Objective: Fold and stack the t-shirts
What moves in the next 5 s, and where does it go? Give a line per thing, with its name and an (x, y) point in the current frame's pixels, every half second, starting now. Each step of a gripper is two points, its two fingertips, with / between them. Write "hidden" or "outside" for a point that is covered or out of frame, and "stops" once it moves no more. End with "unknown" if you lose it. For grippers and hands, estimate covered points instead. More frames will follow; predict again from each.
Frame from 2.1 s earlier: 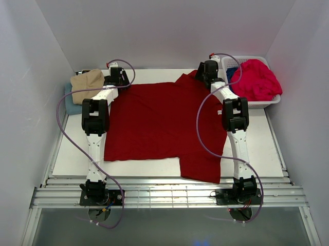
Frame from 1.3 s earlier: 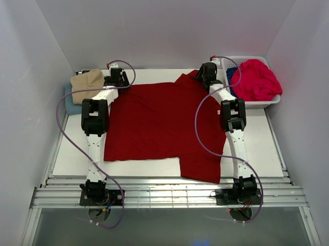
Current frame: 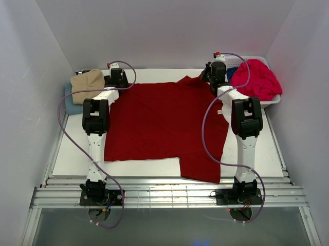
dark red t-shirt: (169, 125) (167, 123) (166, 123) (166, 127) (165, 129) (165, 131) stops
robot's left gripper: (113, 88)/(124, 86) (116, 85)/(120, 84) (116, 88)/(117, 87) (114, 93)/(115, 93) (114, 88)/(116, 87) (114, 96)/(116, 95) (112, 99)/(120, 97) (110, 101)/(123, 96) (153, 97)/(165, 96) (158, 100)/(170, 99) (158, 101)/(169, 100)
robot's right gripper: (203, 73)/(203, 73) (203, 76)/(203, 76) (206, 78)/(206, 78) (209, 87)/(209, 87) (211, 92)/(211, 92) (212, 98)/(212, 98) (212, 104)/(212, 104) (213, 103)/(219, 104) (195, 103)/(199, 103) (187, 104)/(191, 104) (188, 107)/(188, 107)

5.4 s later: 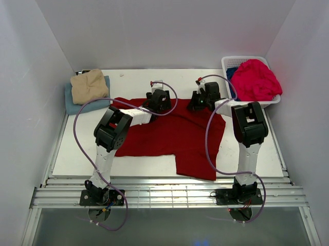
robot's left gripper: (157, 103)/(168, 102) (155, 105)/(167, 104) (154, 106)/(165, 105) (167, 109)/(179, 109) (170, 113)/(184, 114) (170, 122)/(183, 122) (172, 124)/(185, 124) (177, 125)/(185, 125) (181, 126)/(182, 126) (180, 127)/(180, 127) (179, 125)/(179, 125)
robot's right gripper: (187, 107)/(187, 107) (183, 113)/(183, 113) (179, 135)/(179, 135) (185, 123)/(190, 122) (202, 122)/(208, 121) (208, 118)/(213, 118) (210, 117)/(210, 117) (209, 120)/(210, 120) (209, 122)/(210, 122) (209, 117)/(218, 118) (211, 117)/(221, 118)

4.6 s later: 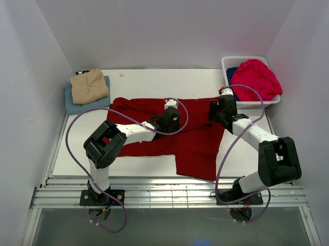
robot's left gripper: (180, 126)/(180, 126) (178, 126)/(178, 126) (177, 128)/(177, 128) (177, 129)/(177, 129) (176, 129)/(176, 129) (176, 131)/(176, 131) (176, 132)/(176, 132) (175, 132)/(176, 132) (166, 116)/(179, 118) (167, 113)/(167, 113) (168, 110)/(168, 110)
robot's right gripper: (210, 116)/(220, 116) (211, 117)/(221, 118) (207, 123)/(210, 123) (206, 122)/(208, 123) (207, 125)/(207, 125) (208, 126)/(208, 126) (209, 129)/(209, 129) (209, 138)/(209, 138) (209, 115)/(213, 115) (202, 110)/(202, 110) (206, 104)/(206, 104)

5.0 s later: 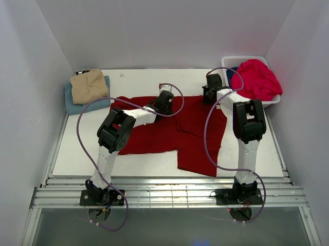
robot's left gripper: (169, 109)/(169, 109) (175, 107)/(175, 107) (149, 85)/(162, 84) (123, 100)/(132, 97) (120, 90)/(129, 87) (120, 96)/(128, 93) (120, 91)/(127, 88) (119, 94)/(126, 91) (122, 91)/(122, 91) (117, 94)/(124, 91) (120, 95)/(123, 94)
robot's right gripper: (206, 103)/(206, 103) (215, 103)/(215, 103) (208, 95)/(212, 95) (184, 104)/(187, 104) (182, 113)/(185, 113) stops

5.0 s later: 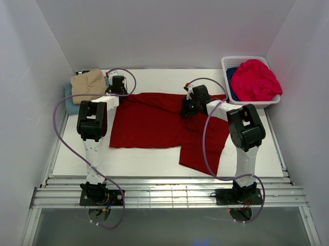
robot's left gripper: (120, 95)/(124, 94) (122, 94)/(122, 94) (118, 82)/(118, 82) (121, 113)/(121, 113) (116, 112)/(123, 108) (122, 101)/(124, 100) (121, 101)/(125, 99) (120, 103)/(125, 101) (122, 101)/(123, 100) (121, 99)/(122, 98) (119, 90)/(120, 90)

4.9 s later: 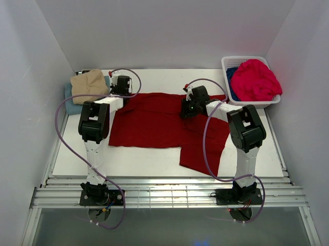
robot's left gripper: (119, 93)/(120, 93) (119, 90)/(122, 89) (116, 98)/(125, 95) (112, 100)/(121, 95) (111, 89)/(120, 85) (124, 87)/(135, 85) (124, 100)/(134, 98) (121, 102)/(131, 100) (123, 101)/(128, 99) (121, 101)/(127, 99) (122, 101)/(125, 100)
robot's right gripper: (180, 117)/(183, 116) (180, 117)/(183, 116) (180, 117)/(183, 116) (180, 117)/(183, 116) (184, 123)/(187, 123) (195, 97)/(202, 95) (197, 103)/(203, 101) (195, 106)/(202, 104) stops

